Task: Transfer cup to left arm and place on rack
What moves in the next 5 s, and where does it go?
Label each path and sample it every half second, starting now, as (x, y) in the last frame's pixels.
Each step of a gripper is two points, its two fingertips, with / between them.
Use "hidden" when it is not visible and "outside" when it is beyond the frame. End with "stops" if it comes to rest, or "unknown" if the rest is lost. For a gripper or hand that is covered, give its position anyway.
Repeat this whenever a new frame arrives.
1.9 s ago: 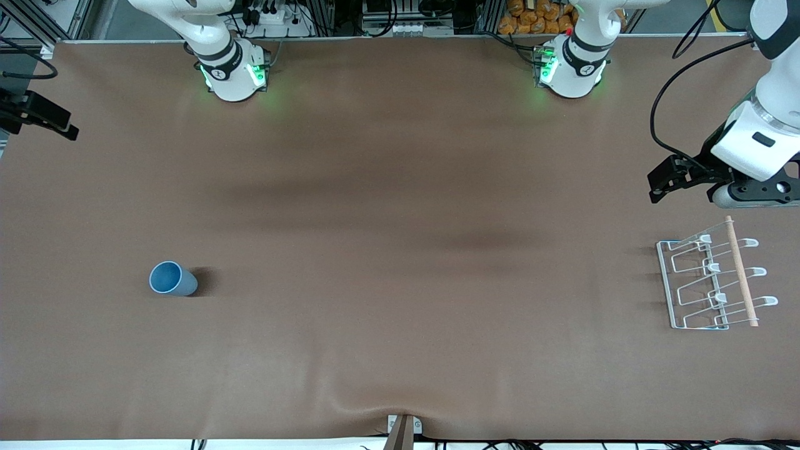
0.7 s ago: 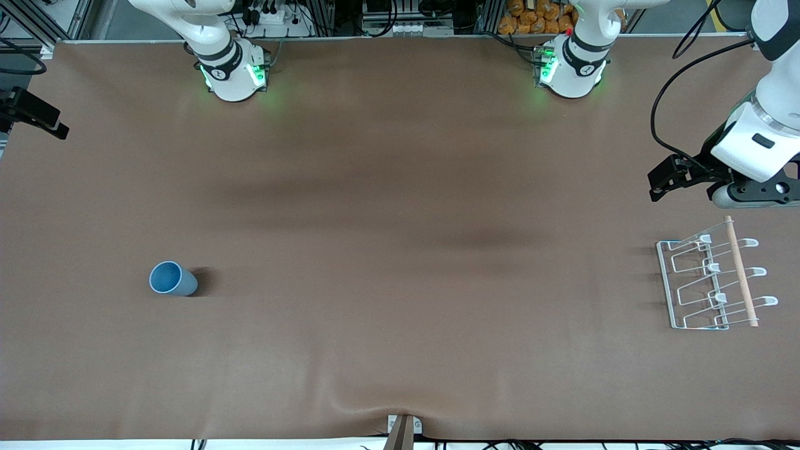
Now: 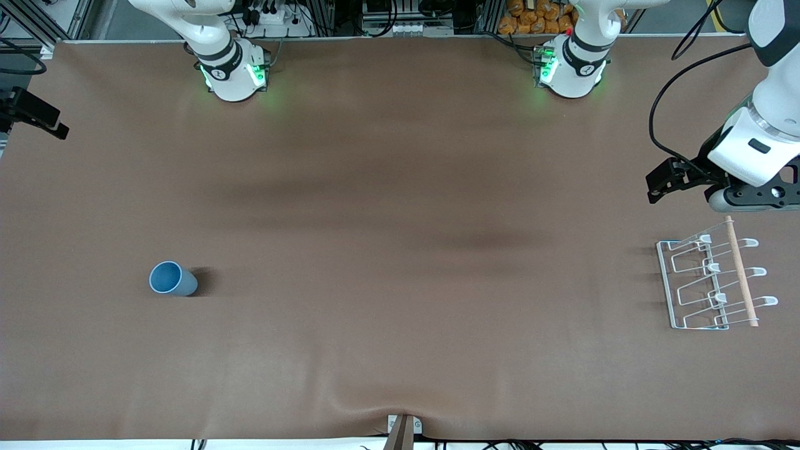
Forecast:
blue plastic cup: (172, 279) (172, 279) (172, 279) (172, 279) (172, 279) (174, 279) (174, 279) (175, 279) (177, 281) (197, 275) (252, 266)
robot's left gripper: (651, 200)/(703, 199) (651, 200)/(703, 199) (651, 200)/(703, 199) (651, 201)/(703, 200) (651, 202)/(702, 201) (640, 205)/(690, 205) (630, 208)/(677, 208) (617, 212)/(654, 207) (596, 210)/(624, 197) (578, 210)/(595, 187) (562, 210)/(569, 174)
robot's right gripper: (11, 127)/(65, 134) (1, 131)/(55, 139) (15, 164)/(65, 172) (61, 222)/(103, 230) (90, 259)/(127, 267) (116, 271)/(149, 280) (130, 268)/(162, 277) (142, 272)/(166, 279) (156, 276)/(158, 276) (170, 274)/(172, 274) (230, 262)/(232, 263)

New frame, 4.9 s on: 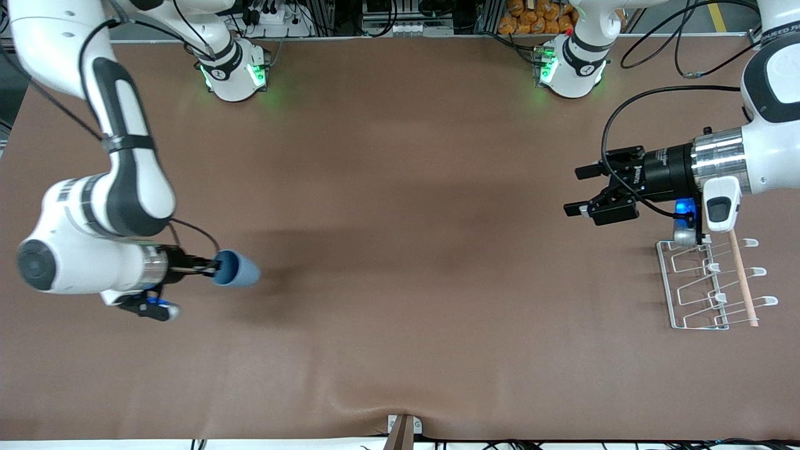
blue plastic cup: (236, 269) (320, 253) (370, 231) (408, 215) (437, 202) (440, 199) (443, 195) (453, 196) (478, 205) (504, 212) (548, 211)
robot's left gripper: (565, 210)/(575, 176) (548, 215)/(549, 167) (501, 219)/(507, 170) (466, 215)/(471, 168) (460, 218)/(464, 170) (458, 226)/(462, 180) (448, 220)/(452, 186) (450, 221)/(454, 188) (478, 232)/(484, 201) (512, 239)/(521, 210) (560, 236)/(570, 207)
robot's right gripper: (215, 264)/(217, 264) (303, 245)/(305, 245) (353, 222)/(354, 222) (391, 201)/(393, 202) (423, 189)/(425, 190) (427, 183)/(429, 184) (429, 184)/(430, 184) (428, 183)/(431, 185) (383, 175)/(405, 190) (269, 183)/(300, 201) (186, 209)/(222, 221)

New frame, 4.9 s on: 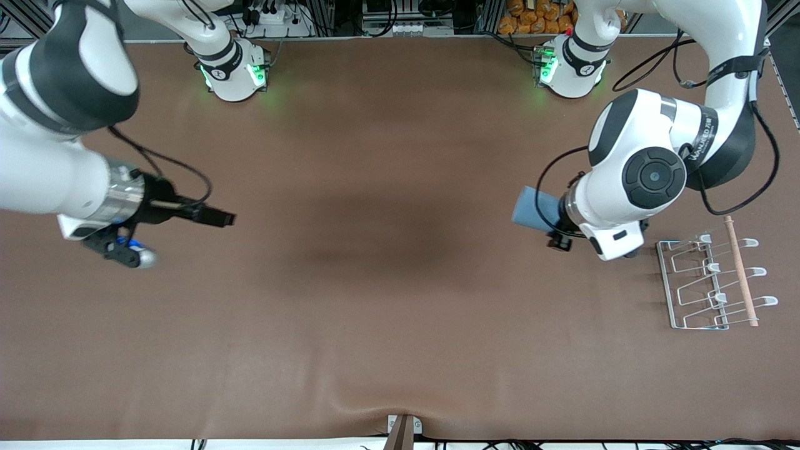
blue plastic cup: (539, 210) (593, 216) hidden hidden hidden hidden (736, 243) (733, 243) hidden hidden hidden
robot's left gripper: (550, 234)/(560, 205) (613, 238)/(623, 209) (667, 246)/(678, 216) (706, 252)/(716, 221) (751, 256)/(759, 226) (750, 262)/(756, 233) (746, 261)/(751, 232) (740, 258)/(744, 229) (743, 264)/(749, 225) (739, 267)/(746, 228) (735, 281)/(755, 242)
robot's right gripper: (199, 205)/(234, 218) (153, 219)/(191, 228) (129, 234)/(167, 239) (100, 221)/(143, 223) (74, 186)/(122, 187) (56, 159)/(106, 163) (15, 132)/(67, 140) (14, 134)/(66, 142) (16, 135)/(69, 142) stops

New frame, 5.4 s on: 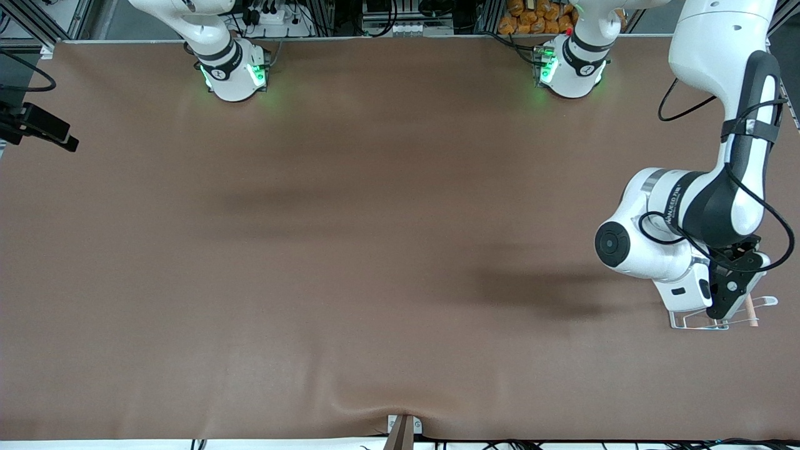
robot's left gripper: (730, 294)/(757, 256) (705, 311)/(740, 278) (694, 317)/(735, 287) (691, 319)/(741, 298) (678, 300)/(727, 285) (672, 273)/(715, 259) (665, 256)/(707, 240) (659, 237)/(705, 226) (662, 224)/(710, 215) (682, 210)/(731, 202) (690, 189)/(739, 180)

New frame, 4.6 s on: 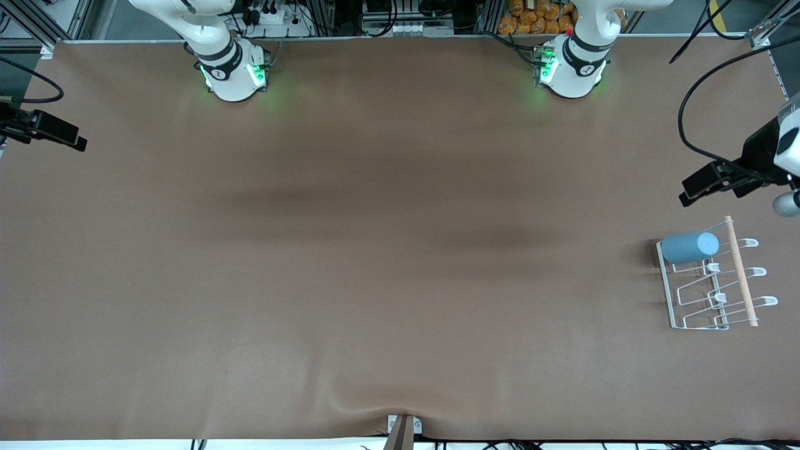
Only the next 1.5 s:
robot's left gripper: (683, 203)/(732, 194) (696, 188)/(744, 179) (710, 188)/(761, 182) (709, 188)/(760, 183)
robot's right gripper: (33, 138)/(83, 145) (22, 131)/(72, 140) (17, 128)/(66, 138) (24, 128)/(74, 137)

